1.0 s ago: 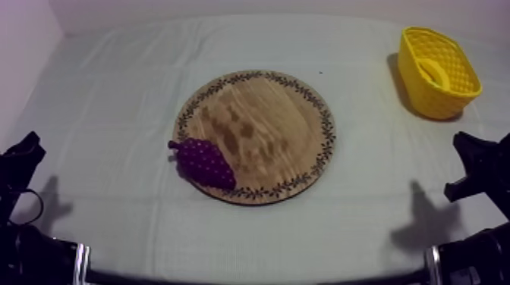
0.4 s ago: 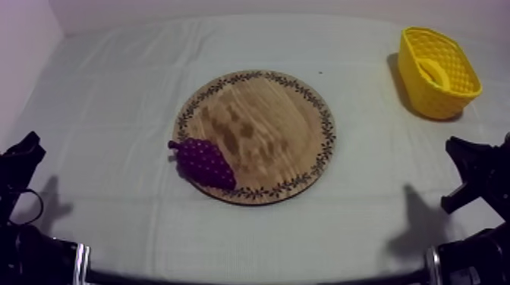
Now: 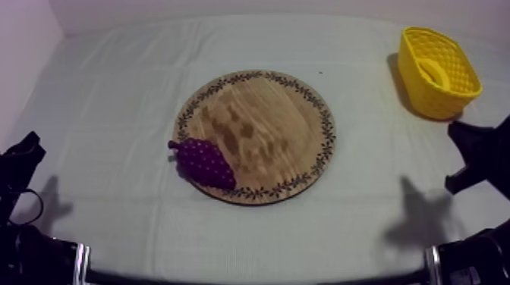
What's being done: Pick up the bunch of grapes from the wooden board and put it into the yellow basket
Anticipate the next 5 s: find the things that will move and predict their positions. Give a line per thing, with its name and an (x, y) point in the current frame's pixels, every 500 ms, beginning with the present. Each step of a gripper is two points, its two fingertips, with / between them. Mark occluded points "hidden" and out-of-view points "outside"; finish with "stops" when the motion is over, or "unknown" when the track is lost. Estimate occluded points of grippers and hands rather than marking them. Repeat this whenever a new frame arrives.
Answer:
purple grape bunch: (204, 164) (204, 164) (204, 164) (204, 164) (204, 164) (204, 164) (204, 164) (204, 164) (204, 164) (204, 164) (217, 154)
robot's right gripper: (455, 134)/(455, 134) (454, 46)/(454, 46) outside (297, 30)/(297, 30) (244, 86)/(245, 85) (232, 137)/(261, 106) (208, 168)/(250, 119) (182, 176)/(221, 132) (183, 167)/(221, 128) (193, 173)/(226, 136) (201, 169)/(224, 140)

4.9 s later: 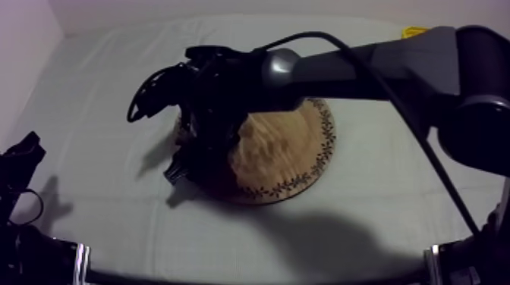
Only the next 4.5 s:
purple grape bunch: (206, 167) (260, 103) (334, 36) (403, 13) (415, 49) (421, 69) (418, 65) stops
robot's right gripper: (200, 172)/(223, 143) (234, 133)/(260, 104) (316, 21)/(347, 10) (396, 5)/(423, 6) (421, 27)/(447, 30) (412, 33)/(451, 37) (415, 2)/(433, 4) (449, 59)/(451, 58) (450, 150)/(451, 150) (456, 146)/(457, 146)

